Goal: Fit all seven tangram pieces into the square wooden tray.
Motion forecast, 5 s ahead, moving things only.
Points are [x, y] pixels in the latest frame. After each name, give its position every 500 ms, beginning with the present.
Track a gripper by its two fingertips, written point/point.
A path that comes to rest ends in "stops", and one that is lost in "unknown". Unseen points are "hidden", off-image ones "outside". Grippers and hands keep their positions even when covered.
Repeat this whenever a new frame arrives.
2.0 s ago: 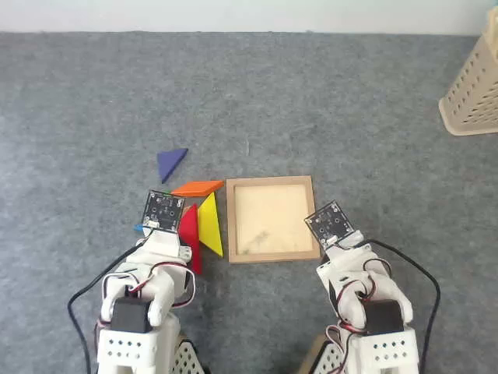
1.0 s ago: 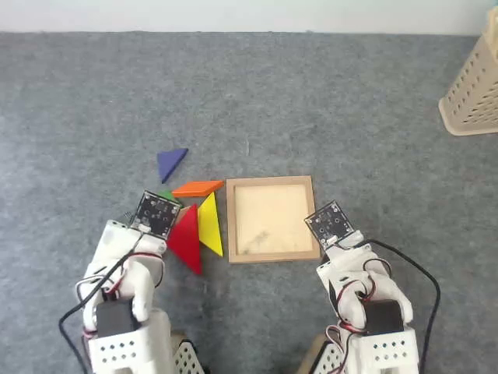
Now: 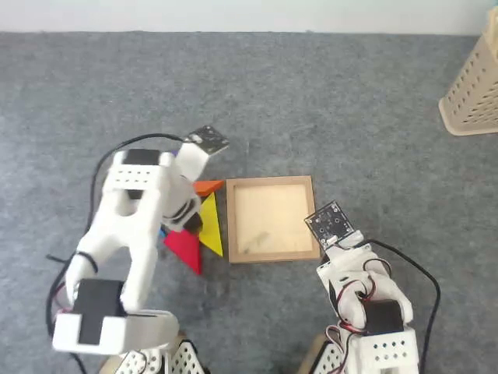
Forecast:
large red triangle: [186, 240] [182, 243] [179, 246] [175, 249] [174, 247] [174, 246] [177, 229] [175, 195] [174, 196] [171, 202] [169, 205]
large yellow triangle: [209, 225] [209, 226] [210, 227] [210, 228] [210, 228] [210, 228] [214, 225] [216, 207] stops
orange parallelogram: [198, 189] [198, 190] [198, 191] [198, 192] [198, 192] [198, 192] [198, 190] [205, 173] stops
small light blue triangle: [152, 228] [147, 230] [142, 232] [137, 234] hidden hidden [138, 231] [138, 225] stops
left gripper: [176, 216]/[198, 232] [171, 201]/[192, 217] [166, 187]/[187, 202] [161, 172]/[182, 186] [158, 196]/[180, 213] [155, 221]/[177, 240] [157, 222]/[179, 239] [147, 194]/[170, 206] [155, 190]/[184, 193] [149, 201]/[188, 204] [147, 205]/[187, 208]

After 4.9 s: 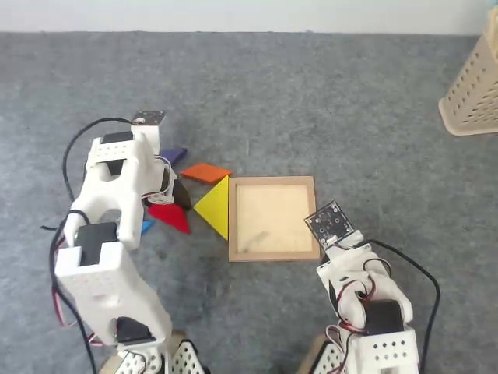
large red triangle: [170, 205] [167, 206] [167, 207] [166, 208] [166, 209] [162, 210] [161, 211] [157, 214] [163, 217] [168, 221] [168, 221]
left gripper: [148, 205]/[188, 207] [144, 206]/[183, 209] [144, 206]/[182, 209] [144, 206]/[181, 208] [144, 206]/[181, 208] [141, 200]/[173, 201] [139, 205]/[175, 208] [137, 211]/[172, 212] [145, 198]/[176, 200] [153, 185]/[181, 187] [149, 211]/[179, 216]

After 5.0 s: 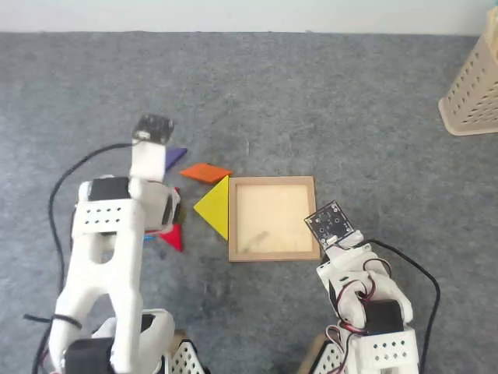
large red triangle: [168, 221] [164, 219] [163, 219] [169, 211] [182, 204] [226, 199] [255, 197] [262, 225] [265, 234] stops
left gripper: [149, 211]/[179, 216] [141, 219]/[182, 224] [139, 218]/[181, 223] [146, 211]/[184, 215] [161, 203]/[195, 210] [210, 192]/[237, 211] [243, 185]/[264, 213] [255, 210]/[267, 242] [259, 217]/[268, 252] [260, 216]/[269, 252] [248, 199]/[265, 225]

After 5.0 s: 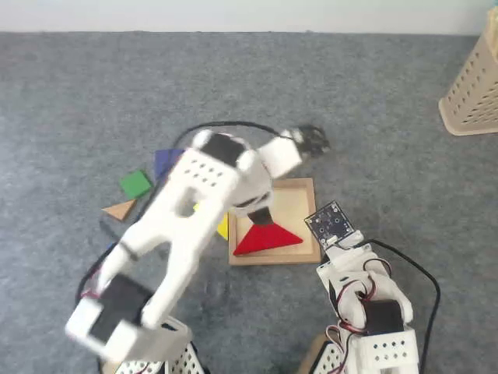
large red triangle: [266, 238] [266, 238] [266, 238] [271, 240] [276, 243] [277, 244] [277, 244] [277, 244] [287, 245] stops
large yellow triangle: [216, 207] [216, 207] [216, 207] [216, 207] [216, 207] [216, 207] [216, 207] [217, 210] [228, 214] stops
square wooden tray: [273, 222] [273, 222] [273, 222] [273, 222] [273, 222] [273, 222] [273, 222] [273, 222] [284, 223] stops
left gripper: [248, 199]/[265, 225] [219, 210]/[230, 219] [240, 227]/[249, 235] [217, 214]/[228, 220] [194, 201]/[208, 206] [191, 200]/[221, 205] [189, 199]/[221, 203] [166, 206]/[193, 209] [209, 197]/[240, 206] [197, 209]/[225, 219] [201, 200]/[237, 210]

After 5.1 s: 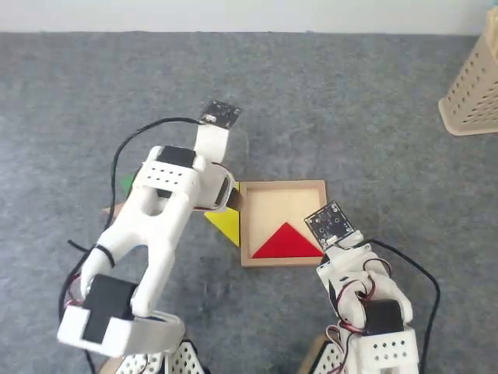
large yellow triangle: [228, 214] [216, 213] [211, 215] [209, 216] [218, 221] [220, 221] [220, 219] [216, 223] [207, 235] [197, 246] [194, 250]
left gripper: [202, 197]/[240, 207] [196, 209]/[226, 218] [192, 209]/[222, 221] [191, 210]/[221, 223] [197, 212]/[223, 223] [199, 210]/[223, 220] [200, 208]/[223, 218] [201, 209]/[223, 219] [203, 216]/[224, 226] [195, 217]/[217, 227] [173, 229]/[201, 241]

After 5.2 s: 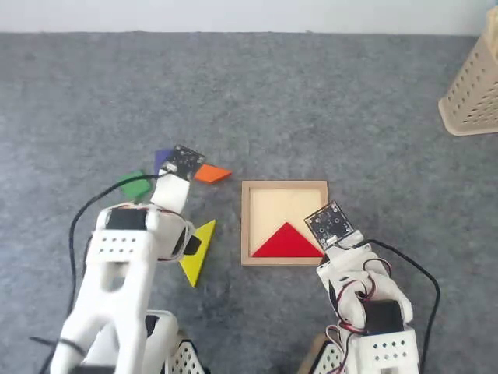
large yellow triangle: [194, 250] [194, 250] [200, 250] [205, 247] [203, 241] [203, 241] [203, 241] [203, 241] [202, 240] [206, 242] [210, 245]
left gripper: [166, 239]/[196, 252] [172, 243]/[211, 263] [180, 243]/[214, 263] [190, 231]/[219, 247] [195, 206]/[219, 218] [189, 213]/[217, 228] [184, 220]/[214, 239] [181, 228]/[209, 254] [187, 228]/[215, 257] [189, 231]/[214, 254] [191, 233]/[213, 251]

